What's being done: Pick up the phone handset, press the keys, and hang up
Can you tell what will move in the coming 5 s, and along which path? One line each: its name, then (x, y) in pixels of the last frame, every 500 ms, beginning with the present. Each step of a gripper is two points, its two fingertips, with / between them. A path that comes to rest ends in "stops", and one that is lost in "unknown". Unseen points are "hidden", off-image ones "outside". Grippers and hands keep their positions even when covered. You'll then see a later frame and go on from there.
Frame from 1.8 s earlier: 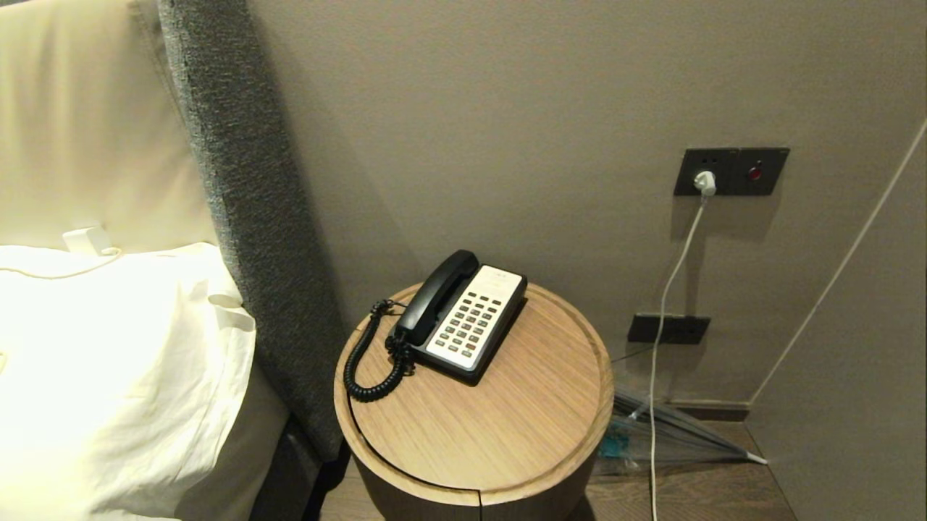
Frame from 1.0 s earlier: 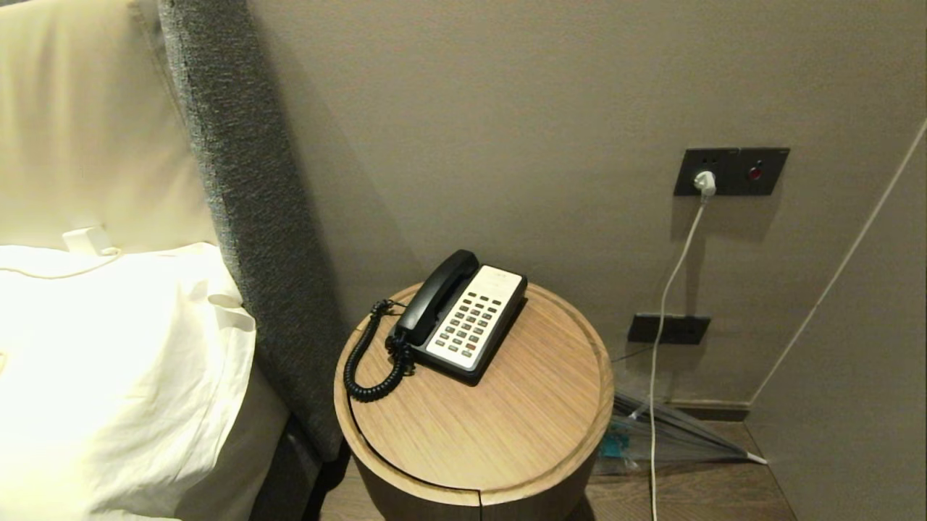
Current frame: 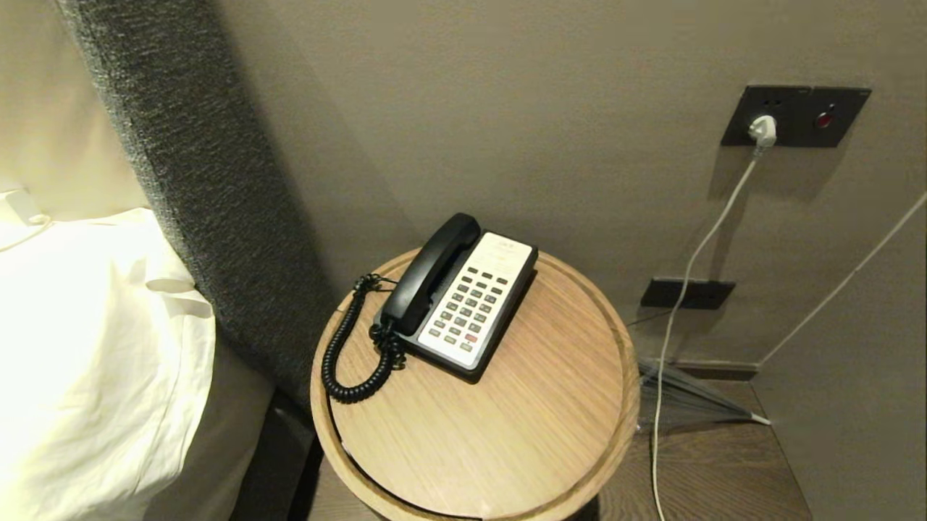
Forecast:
black phone handset: (430, 274) (425, 262) (421, 253) (420, 250) (420, 250) (420, 250) (420, 250) (420, 250) (420, 250) (416, 248) (398, 234)
telephone base with white keypad: (459, 301) (457, 293) (455, 287) stops
robot's left gripper: outside outside outside outside outside (240, 194)/(275, 205) (318, 223)/(370, 262) (354, 216)/(416, 265) (369, 225)/(436, 272) (386, 241)/(422, 266) (379, 231)/(407, 248)

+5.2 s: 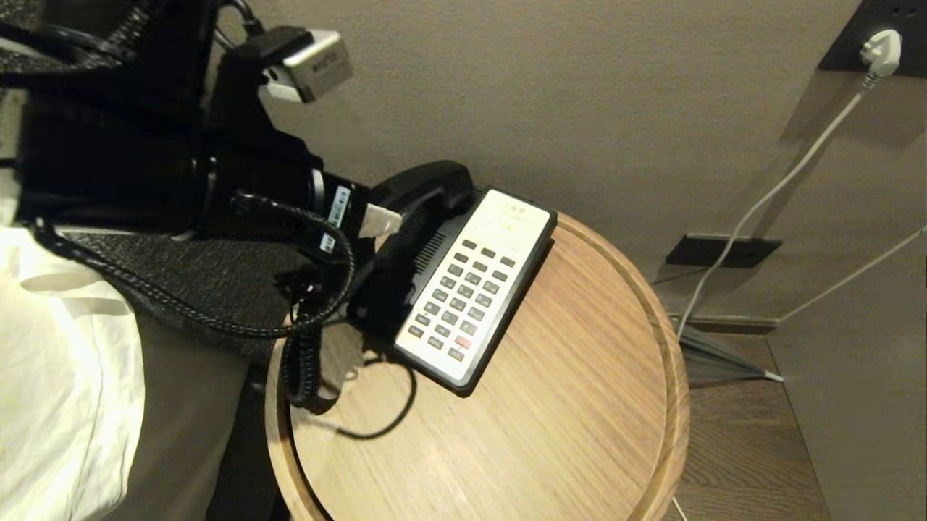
black phone handset: (388, 226) (239, 133) (158, 148) (83, 169) (16, 186) (5, 170) (5, 176) (5, 181) stops
robot's left gripper: (358, 204)/(390, 217) (218, 125)/(255, 109) (65, 175)/(65, 143) outside outside outside outside outside outside stops
robot's right gripper: outside outside outside outside outside (607, 238)/(608, 238) (490, 269)/(492, 269) (465, 264)/(467, 263) stops

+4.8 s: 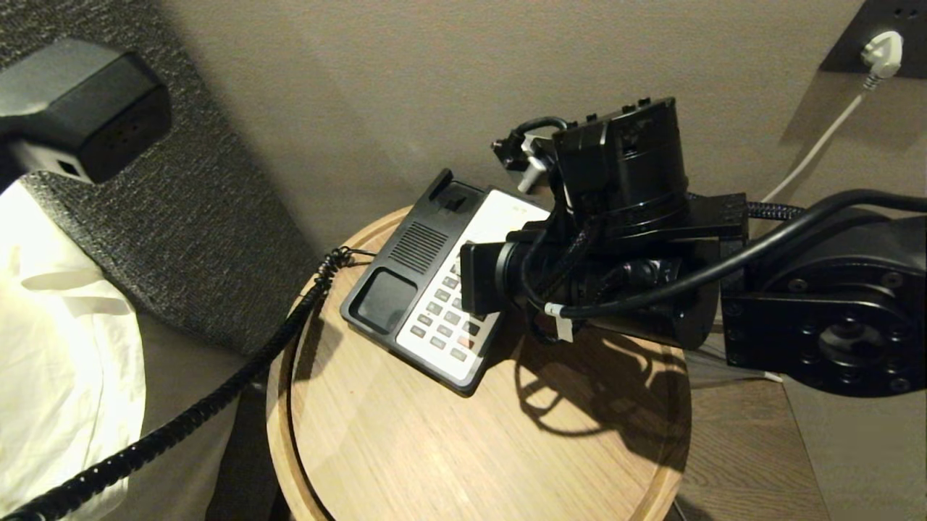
black phone handset: (4, 185) (3, 185) (1, 182) (2, 189) (4, 196) (4, 199) (5, 201) stops
robot's right gripper: (461, 264)/(463, 264) (463, 268)/(465, 267) (466, 269)/(468, 268) (472, 245)/(474, 245) (497, 263)/(499, 263) (502, 277)/(504, 277) (502, 277)/(504, 277) (498, 280)/(500, 280) (495, 289)/(497, 289) (496, 292)/(498, 291) (495, 278)/(497, 278)

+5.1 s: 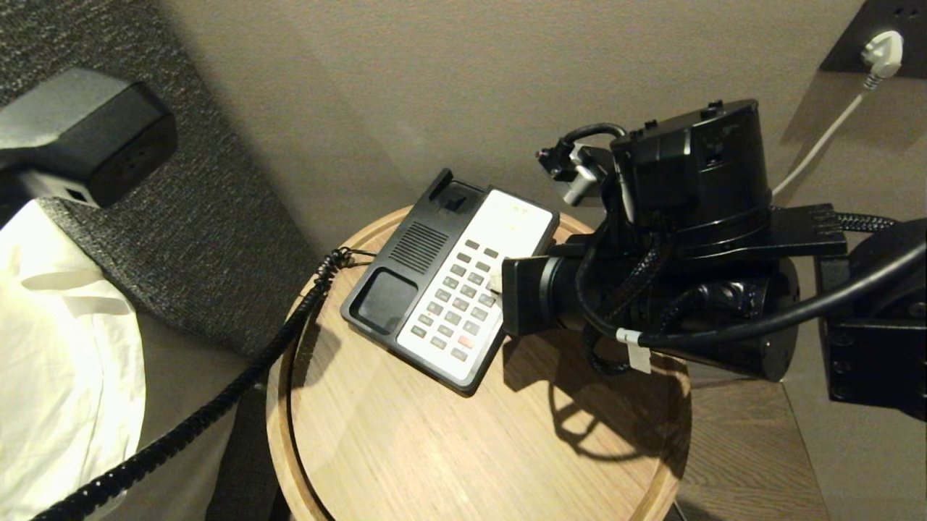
robot's right gripper: (495, 279)/(497, 278) (493, 287)/(495, 286) (491, 289)/(492, 289) (471, 283)/(473, 283) (483, 314)/(485, 313) (482, 315)/(484, 314) (479, 320)/(481, 320) (478, 316)/(480, 315) (494, 294)/(496, 294) (502, 276)/(504, 275) (503, 275)/(505, 275)

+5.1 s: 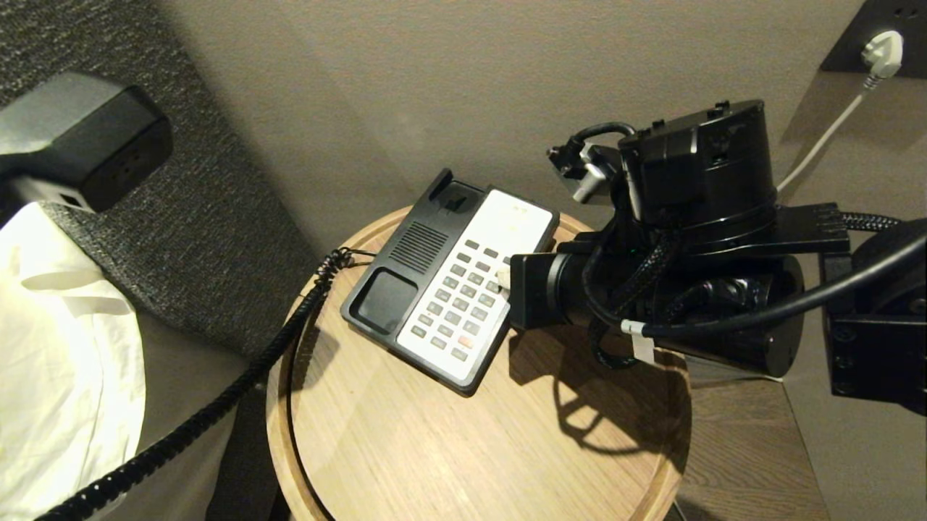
robot's right gripper: (503, 275)/(505, 275) (501, 278)/(503, 278) (499, 280)/(501, 280) (496, 281)/(498, 281) (494, 285)/(496, 284) (493, 284)/(495, 283) (486, 277)/(488, 277) (472, 290)/(474, 290) (453, 315)/(455, 314) stops

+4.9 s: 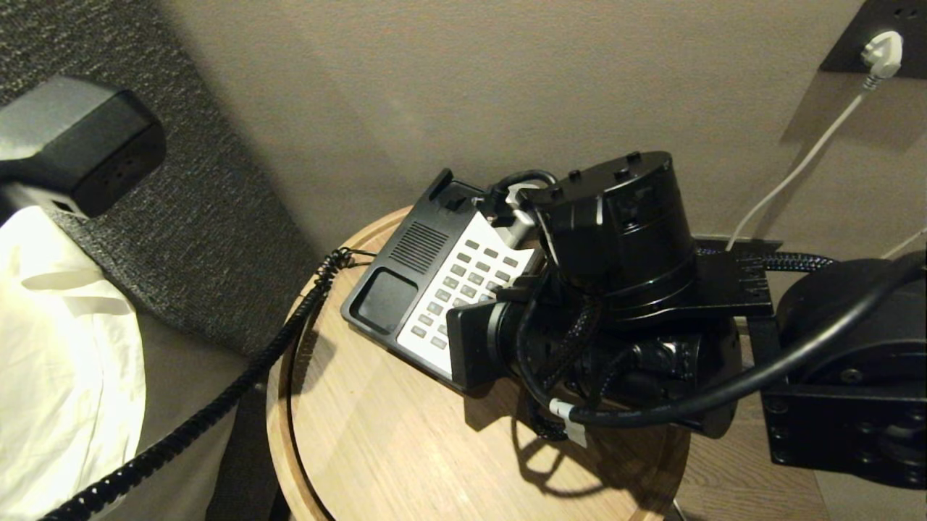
black phone handset: (1, 220) (0, 218) (0, 218) (1, 223) (2, 228) (4, 231) (3, 229) (2, 227) (1, 229) (3, 234) (8, 243)
robot's right gripper: (450, 318)/(452, 317) (449, 318)/(451, 317) (451, 315)/(454, 314) (450, 298)/(452, 297) (469, 280)/(471, 280) (471, 282)/(473, 281) (471, 286)/(473, 286) (469, 288)/(471, 288) (468, 289)/(470, 288) (472, 286)/(474, 286) (478, 277)/(480, 277)

